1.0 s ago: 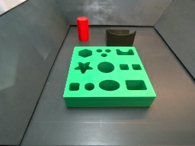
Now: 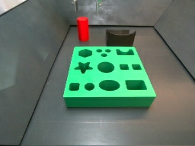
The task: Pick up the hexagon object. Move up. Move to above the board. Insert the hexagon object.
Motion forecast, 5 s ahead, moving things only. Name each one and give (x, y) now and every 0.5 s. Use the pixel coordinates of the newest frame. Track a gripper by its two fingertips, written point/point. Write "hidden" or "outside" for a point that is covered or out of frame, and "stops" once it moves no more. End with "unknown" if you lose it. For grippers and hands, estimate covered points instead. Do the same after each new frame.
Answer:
red hexagonal peg: (83, 29) (83, 29) (84, 29) (85, 30) (85, 27) (84, 24) (83, 13) (81, 3) hidden hidden hidden
gripper: (96, 13)/(78, 12) (93, 21)/(76, 19) (90, 32)/(81, 31) (89, 32)/(82, 31) (89, 32)/(82, 31) (89, 25)/(82, 25) (88, 14)/(80, 14) outside outside outside outside

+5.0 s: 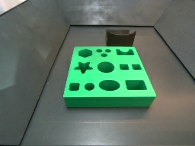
red hexagonal peg: hidden hidden hidden (95, 1) (94, 9) (91, 23) (87, 31) (85, 35) (85, 37) (84, 39) (84, 41)
gripper: outside outside outside outside (103, 11)/(89, 10) (98, 28)/(86, 27) (94, 34)/(82, 34) (92, 41)/(81, 41) (90, 42)/(79, 42) (91, 43)/(80, 42) (91, 45)/(80, 44)

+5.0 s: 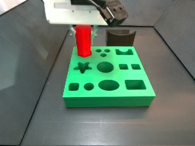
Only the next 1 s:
red hexagonal peg: (84, 41) (84, 48) (82, 53)
green board with shaped holes: (108, 76) (108, 77) (108, 81)
gripper: (91, 45)/(80, 44) (90, 51)/(80, 51) (88, 55)/(78, 55)

